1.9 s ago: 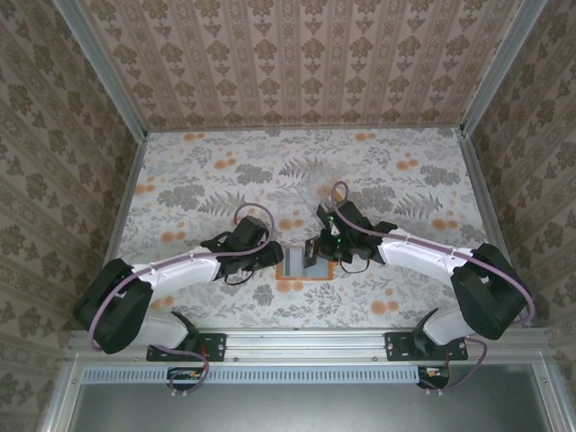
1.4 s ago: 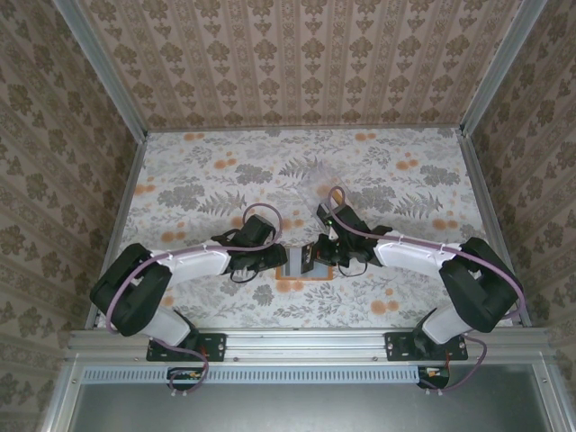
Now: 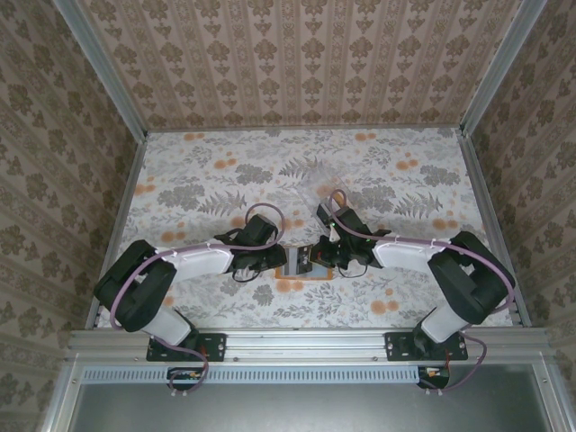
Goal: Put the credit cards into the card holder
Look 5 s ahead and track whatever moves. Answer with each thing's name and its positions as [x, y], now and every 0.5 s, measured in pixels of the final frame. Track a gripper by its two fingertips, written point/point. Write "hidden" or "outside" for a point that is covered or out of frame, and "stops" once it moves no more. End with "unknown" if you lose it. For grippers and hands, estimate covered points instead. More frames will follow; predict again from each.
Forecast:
black credit card with white lettering: [305, 259] [304, 259] [296, 258] [291, 257] [290, 257] [290, 257] stops
robot's left gripper: [275, 261]/[282, 259] [276, 261]/[282, 259] [275, 261]/[284, 259] [269, 255]/[281, 251] [267, 253]/[275, 250] [267, 255]/[275, 252] [270, 253]/[277, 250] stops
robot's right gripper: [310, 259]/[311, 259] [309, 260]/[309, 260] [301, 258]/[302, 258] [295, 256]/[298, 257] [297, 254]/[306, 255] [298, 251]/[305, 251] [294, 247]/[298, 248] [289, 248]/[294, 249] [292, 246]/[299, 247] [294, 254]/[297, 255] [290, 255]/[296, 256]

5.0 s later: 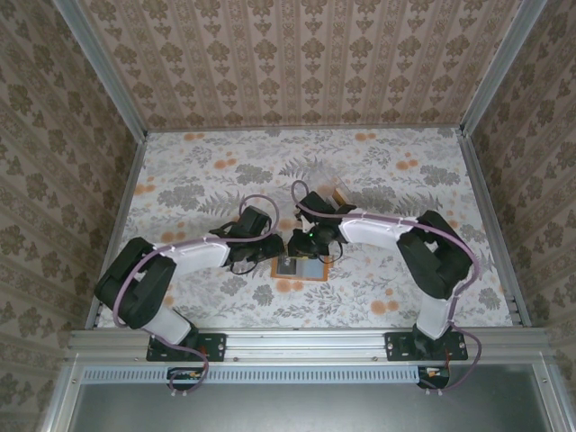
robot's left gripper: [272, 251]/[280, 248] [267, 246]/[282, 241] [284, 234]/[302, 229] [282, 232]/[301, 226] [279, 232]/[298, 226] [276, 234]/[294, 227] [273, 236]/[291, 229] [271, 238]/[289, 230] [271, 237]/[289, 230] [272, 236]/[289, 229] [278, 227]/[294, 219]
robot's right gripper: [291, 255]/[297, 256] [332, 211]/[346, 211] [338, 205]/[349, 203] [329, 217]/[339, 213] [327, 217]/[337, 213] [324, 219]/[334, 214] [327, 218]/[335, 212] [331, 213]/[333, 211] stops

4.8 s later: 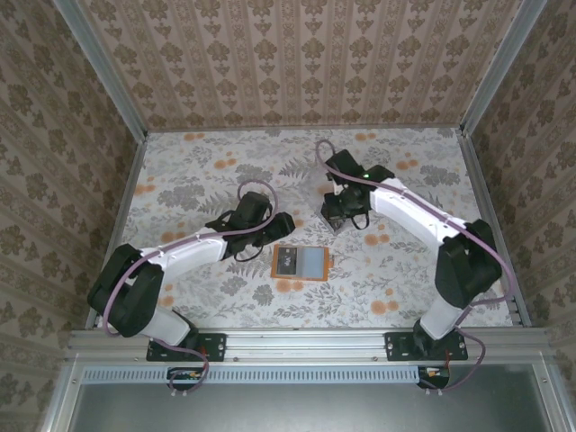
black credit card: [330, 216] [316, 211] [310, 209] [308, 209] [306, 208] [301, 224] [296, 243] [294, 255] [298, 258] [304, 262] [309, 263]
robot's left gripper: [274, 233]/[290, 225] [289, 217]/[300, 209] [298, 210]/[304, 204] [298, 207]/[300, 205] [298, 206]/[298, 206] [287, 222]/[287, 222] [284, 246]/[284, 246] [287, 251]/[287, 251] [292, 255]/[292, 255] [296, 258]/[296, 258] [301, 260]/[305, 258]
robot's right gripper: [335, 212]/[336, 212] [324, 210]/[324, 210] [315, 208]/[315, 208] [315, 207]/[316, 207] [316, 209]/[317, 209] [316, 219]/[319, 221] [308, 251]/[310, 252] [327, 262]/[329, 262] stops

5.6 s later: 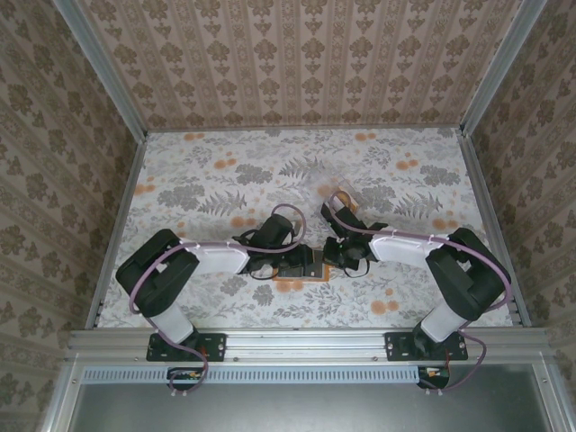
orange card holder: [301, 264] [301, 264] [301, 264] [301, 264] [301, 263] [307, 262] [315, 262] stops
robot's left gripper: [304, 261]/[312, 259] [292, 261]/[305, 259] [273, 249]/[291, 244] [270, 259]/[288, 254] [274, 260]/[286, 255] [286, 247]/[295, 243] [309, 249]/[318, 245] [313, 255]/[323, 250] [312, 252]/[327, 245] [304, 251]/[314, 246] [298, 254]/[307, 251]
robot's right gripper: [326, 261]/[328, 262] [326, 261]/[328, 262] [326, 261]/[328, 262] [326, 261]/[328, 262] [326, 261]/[328, 262] [326, 261]/[328, 262] [330, 257]/[333, 259] [337, 247]/[342, 249] [335, 249]/[339, 250] [326, 248]/[329, 250] [322, 254]/[325, 256]

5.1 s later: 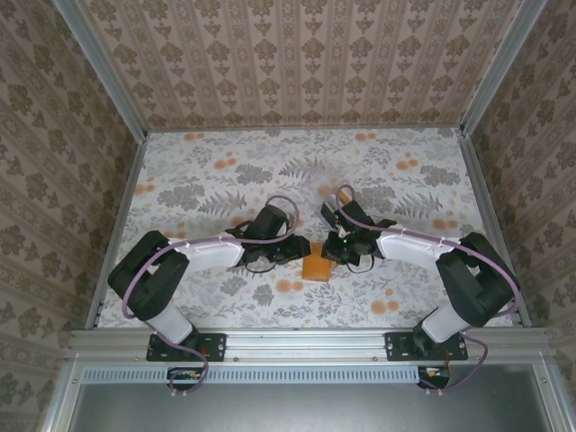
robot's right gripper: [323, 256]/[326, 257] [324, 258]/[327, 259] [325, 258]/[328, 259] [337, 251]/[347, 254] [339, 259]/[345, 260] stops

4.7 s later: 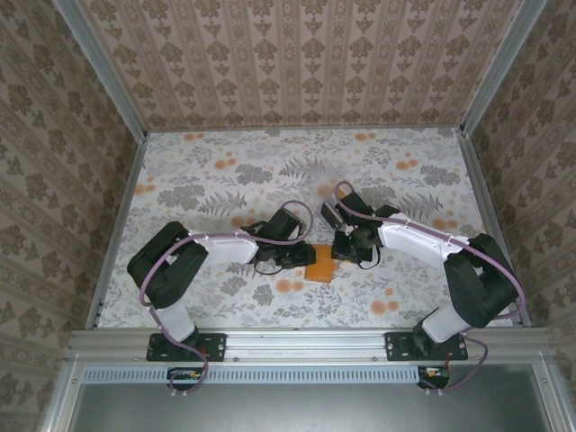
robot's left gripper: [306, 262]/[313, 261] [306, 262]/[313, 261] [306, 262]/[313, 261] [307, 262]/[313, 261] [307, 262]/[313, 261] [307, 262]/[313, 261] [307, 262]/[313, 261] [303, 260]/[313, 259] [256, 231]/[284, 231] [170, 215]/[203, 208] [159, 212]/[192, 205]
robot's right gripper: [336, 257]/[343, 259] [337, 258]/[342, 259] [338, 259]/[341, 259] [334, 258]/[335, 259] [326, 260]/[327, 260] [324, 260]/[324, 260] [322, 262]/[323, 262] [333, 235]/[349, 239] [400, 210]/[429, 216] [385, 201]/[414, 201] [392, 199]/[424, 202]

